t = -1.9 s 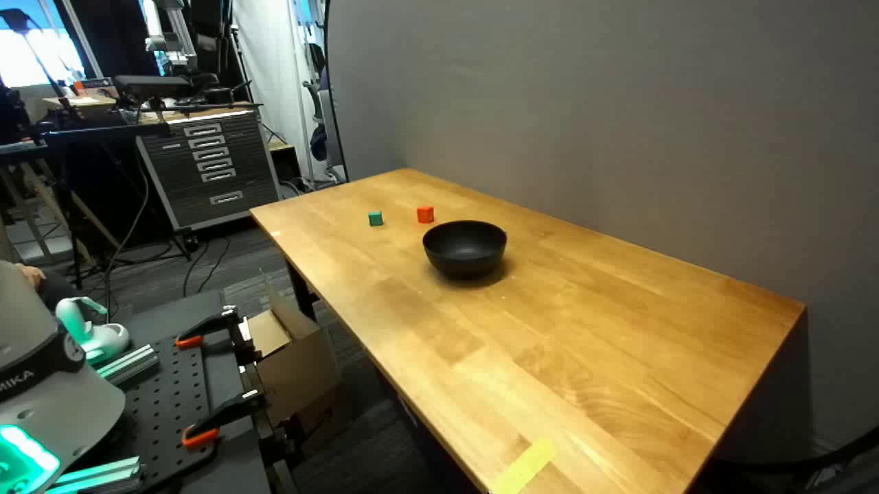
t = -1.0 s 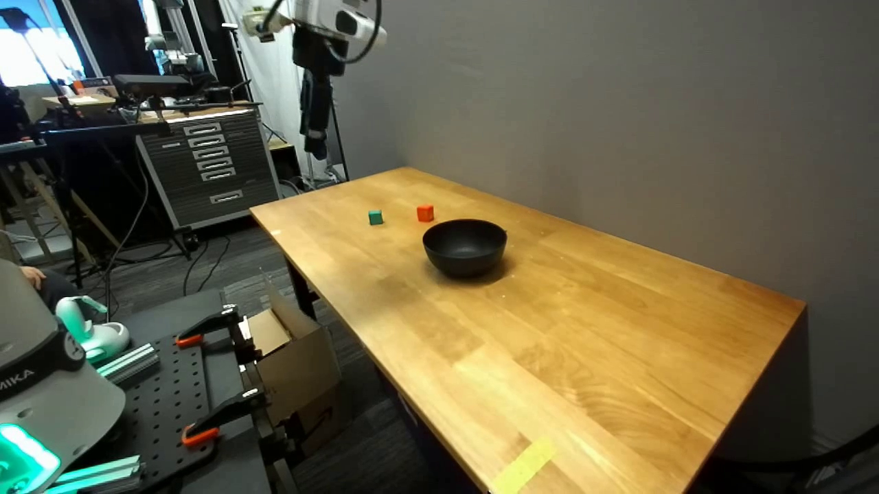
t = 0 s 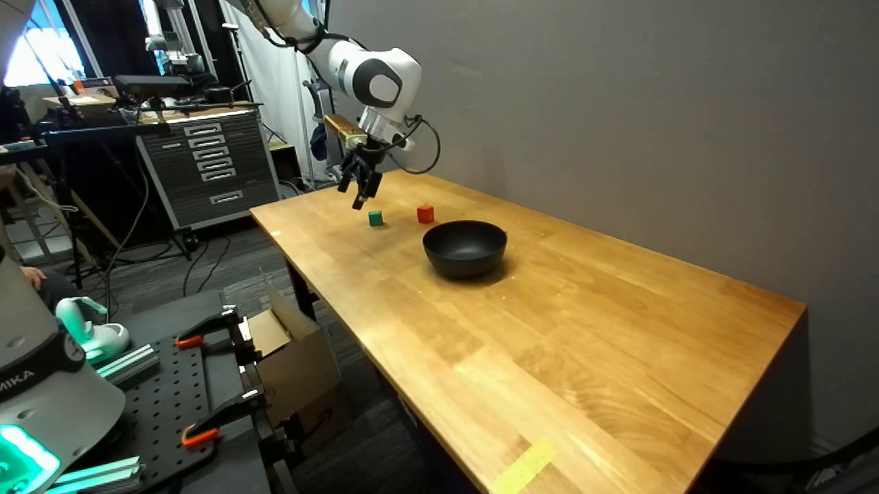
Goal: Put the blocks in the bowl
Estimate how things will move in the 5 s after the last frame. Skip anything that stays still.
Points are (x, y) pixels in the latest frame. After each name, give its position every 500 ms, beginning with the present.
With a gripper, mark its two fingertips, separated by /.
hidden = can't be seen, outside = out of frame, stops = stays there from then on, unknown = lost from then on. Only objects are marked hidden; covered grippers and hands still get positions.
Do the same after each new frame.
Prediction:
green block: (375, 218) (375, 218) (375, 218) (381, 218) (405, 198) (429, 178) (449, 172) (460, 206) (471, 239) (475, 252) (475, 252)
gripper: (356, 209)/(342, 193) (375, 212)/(360, 198) (385, 224)/(369, 211) (385, 226)/(376, 220) (390, 215)/(384, 212) (432, 169)/(428, 170) (452, 171)/(449, 174) (460, 205)/(457, 205) (448, 208)/(441, 202) (413, 192)/(399, 178) (411, 212)/(390, 199)

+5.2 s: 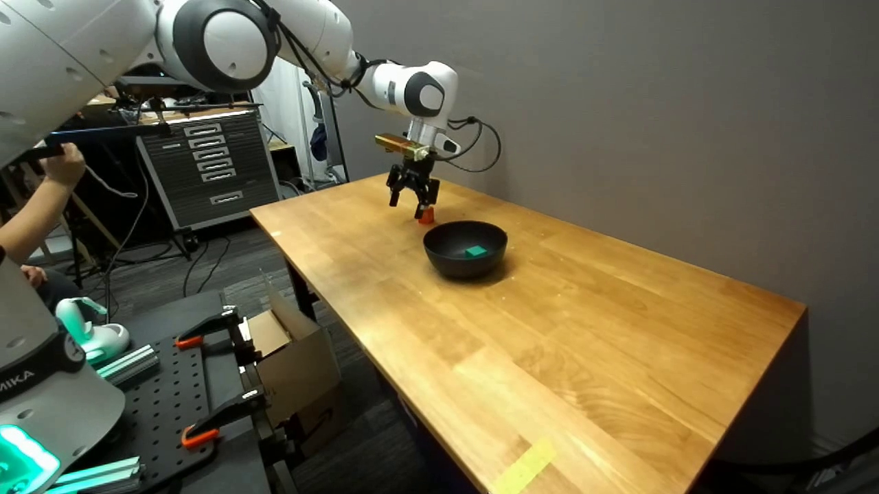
red block: (426, 214) (426, 214) (426, 214) (425, 216) (424, 218) (423, 220) (423, 220) (423, 220) (423, 220) (429, 205) (441, 185)
gripper: (418, 218)/(394, 207) (436, 212)/(410, 203) (438, 212)/(412, 203) (438, 215)/(417, 208) (440, 212)/(434, 210) (434, 209)/(430, 207) (424, 198)/(406, 190) (429, 210)/(403, 199) (431, 226)/(410, 219) (429, 218)/(418, 215) (445, 181)/(435, 180)

